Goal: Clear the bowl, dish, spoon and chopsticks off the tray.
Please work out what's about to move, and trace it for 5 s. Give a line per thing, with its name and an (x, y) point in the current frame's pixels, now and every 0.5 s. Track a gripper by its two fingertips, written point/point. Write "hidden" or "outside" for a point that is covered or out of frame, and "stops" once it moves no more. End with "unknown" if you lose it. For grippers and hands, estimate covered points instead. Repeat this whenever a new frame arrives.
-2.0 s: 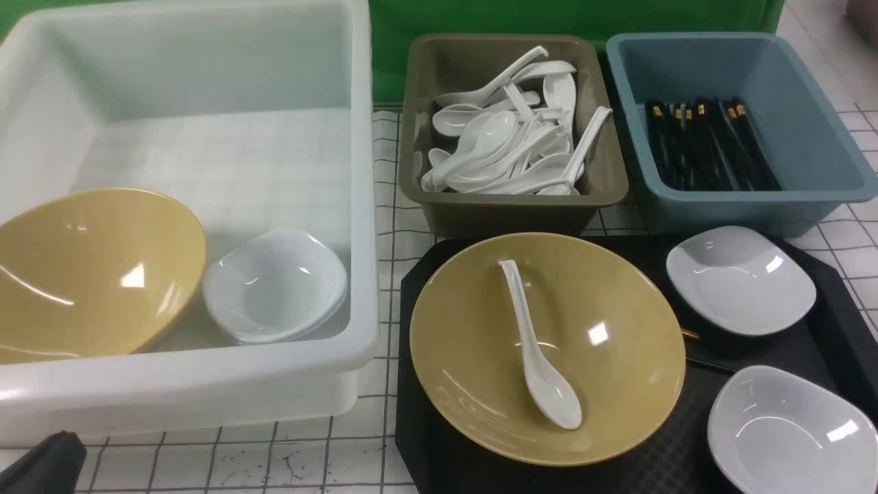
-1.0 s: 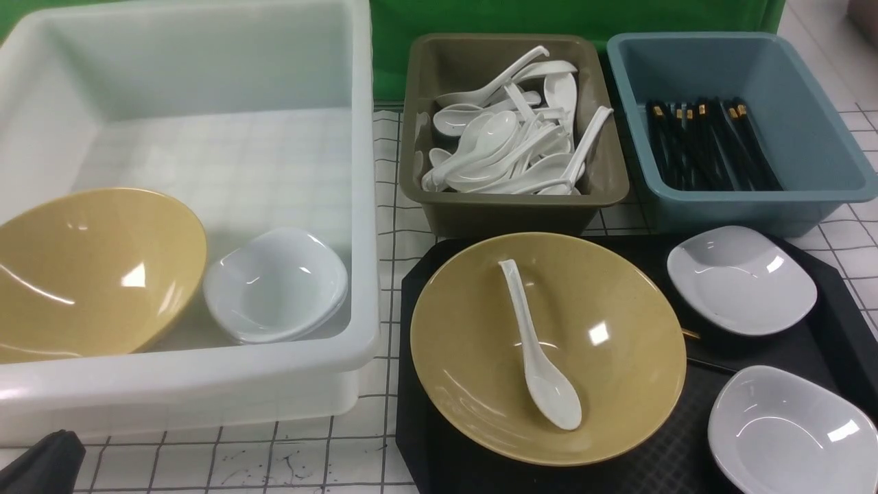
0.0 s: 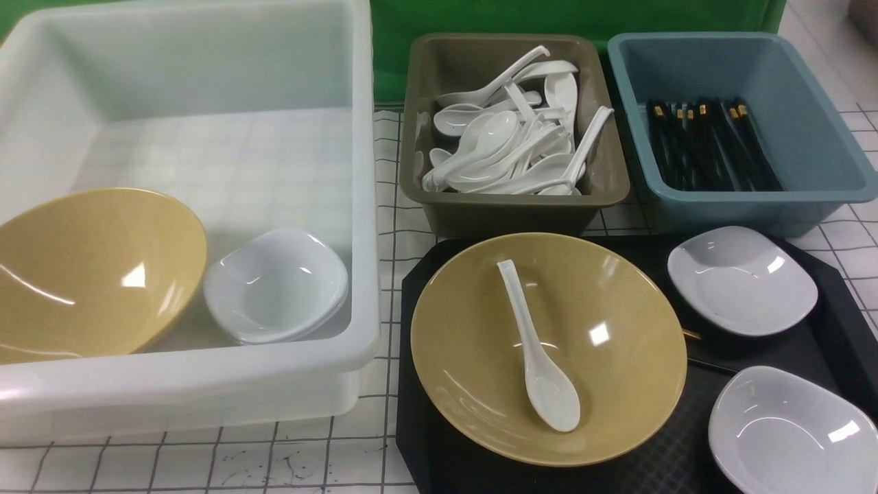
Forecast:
white soup spoon: (540, 351) (540, 351) (540, 351) (540, 351) (539, 347) (557, 286) (576, 198) (550, 184) (524, 170) stops
large tan bowl: (547, 349) (547, 349) (547, 349) (547, 349) (545, 345) (542, 339) (542, 339) (542, 339) (542, 339) (394, 229) (247, 119)
robot's left gripper: outside outside (101, 185)/(102, 185) (438, 226)/(438, 226) (508, 311)/(545, 333) (548, 315)/(554, 318) (577, 59)/(582, 62) (478, 128)/(516, 156) (453, 231)/(493, 263) (503, 277)/(511, 284) (324, 4)/(326, 5)
robot's right gripper: outside outside outside (804, 390)/(807, 388) (792, 368)/(796, 366) (787, 366)/(792, 363) (783, 365)/(788, 362) stops

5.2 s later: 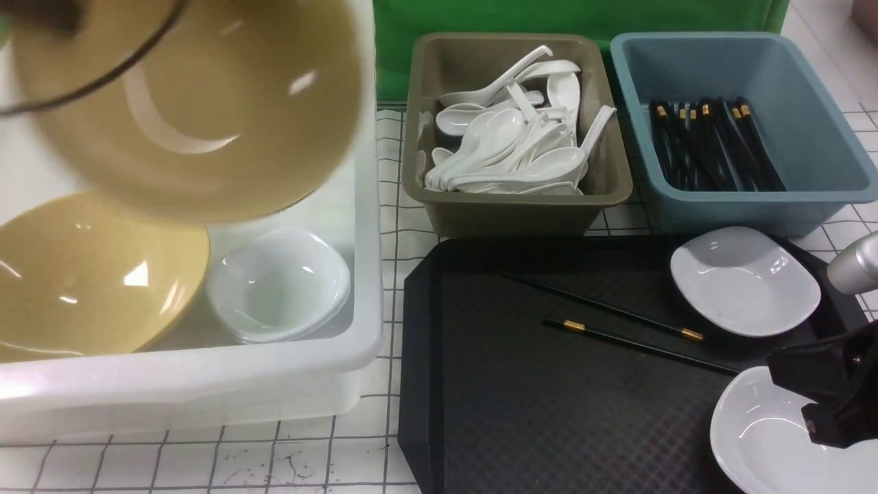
large tan bowl: (188, 75) (67, 237) (67, 269) stops
small white dish: (798, 440) (798, 440) (798, 440) (798, 440) (774, 442) (643, 315) (498, 196) (398, 234) (297, 272) (277, 280) (277, 280)
robot's left gripper: (65, 27)/(67, 27) outside outside (40, 95)/(73, 97) (70, 333)/(70, 333) outside outside outside outside outside (3, 345)/(3, 345)
robot's right gripper: (777, 368)/(783, 364) (775, 366)/(782, 362) (768, 387)/(781, 381) (797, 403)/(847, 382) (782, 415)/(824, 393) (760, 387)/(768, 383) (452, 129)/(460, 124) (323, 190)/(331, 186) (372, 174)/(404, 148) (768, 273)/(808, 257) (690, 302)/(723, 297)

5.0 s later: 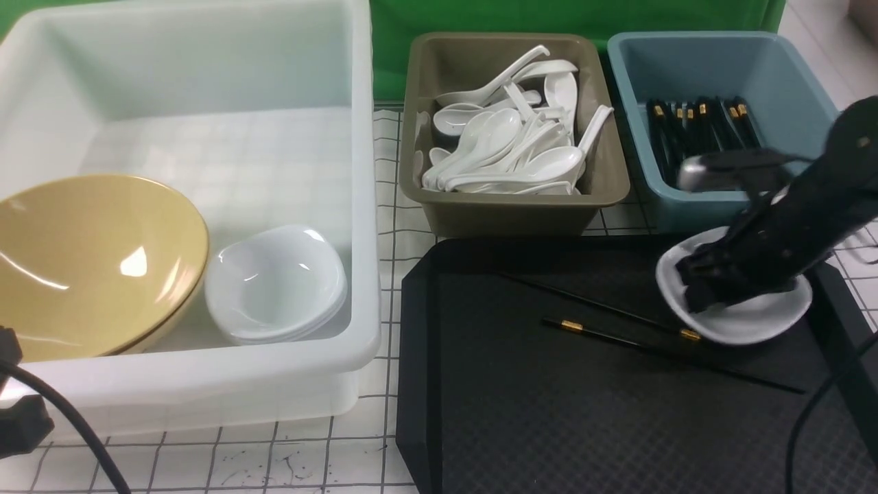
small white dish: (734, 285) (678, 305) (648, 281) (486, 208) (281, 224) (284, 268) (274, 277) stops
black chopstick with gold band: (674, 357) (674, 369) (666, 383) (664, 386) (664, 386) (664, 386) (664, 386) (665, 387) (660, 397) (649, 408) (649, 408)
black chopstick with gold band: (613, 309) (602, 325) (587, 333) (587, 336) (587, 336) (587, 336) (587, 336) (591, 335) (603, 328) (616, 312) (635, 298)
robot's left gripper: (3, 345)/(3, 345) (2, 345)/(3, 345) (6, 347)/(6, 347) (14, 341)/(14, 341) (24, 353)/(24, 353) (25, 358)/(25, 358) (13, 347)/(14, 347) (8, 339)/(8, 339) stops
robot's right gripper: (690, 302)/(723, 297) (701, 273)/(735, 267) (707, 292)/(715, 291) (420, 133)/(427, 130) (319, 199)/(326, 195) (310, 221)/(347, 194) (675, 338)/(706, 312) (659, 380)/(681, 367) (661, 395)/(673, 385) (671, 371)/(675, 367) (662, 332)/(667, 327)

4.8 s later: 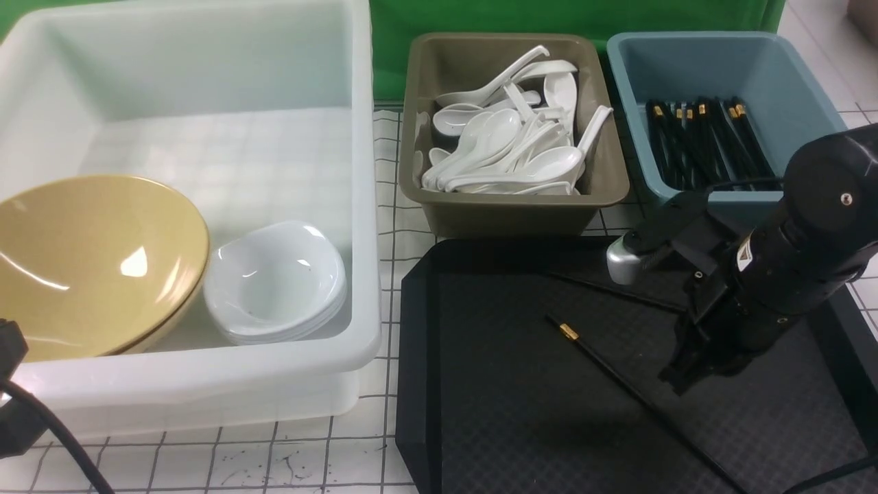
black chopstick with gold band: (649, 408) (648, 408) (660, 360) (728, 117) (699, 115) (684, 145) (683, 150) (683, 150) hidden (683, 150) (683, 150)
black chopstick with gold band: (635, 298) (635, 298) (635, 298) (635, 298) (635, 298) (635, 298) (635, 298) (613, 327) (654, 162) (705, 107) (712, 151)
robot's left gripper: (8, 339)/(8, 339) (8, 339)/(8, 339) (8, 339)/(8, 339) (5, 338)/(5, 338) (24, 356)/(24, 356) (32, 347)/(32, 347) stops
robot's right gripper: (683, 370)/(685, 367) (631, 384)/(653, 364) (604, 384)/(609, 379) (664, 60)/(673, 54) (683, 106)/(691, 104) (692, 93)/(726, 82) (650, 291)/(675, 273) (636, 334)/(642, 328) (639, 190)/(644, 184) (699, 122)/(708, 120) (756, 80)/(791, 74)

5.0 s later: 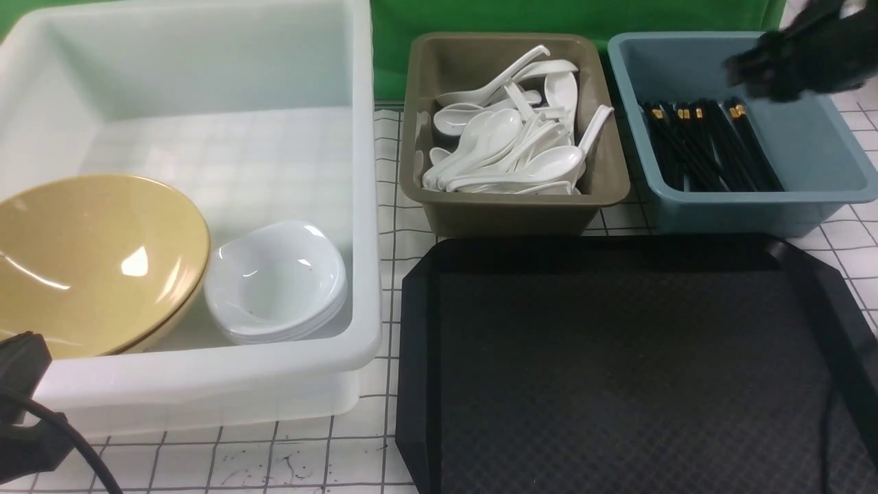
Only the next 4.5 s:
robot's left gripper: (34, 350)/(34, 350) (34, 350)/(34, 350) (36, 355)/(36, 355) (36, 361)/(36, 361) (36, 363)/(36, 363) outside (63, 449)/(63, 449) stops
robot's right gripper: (756, 80)/(791, 74) outside outside outside outside stops

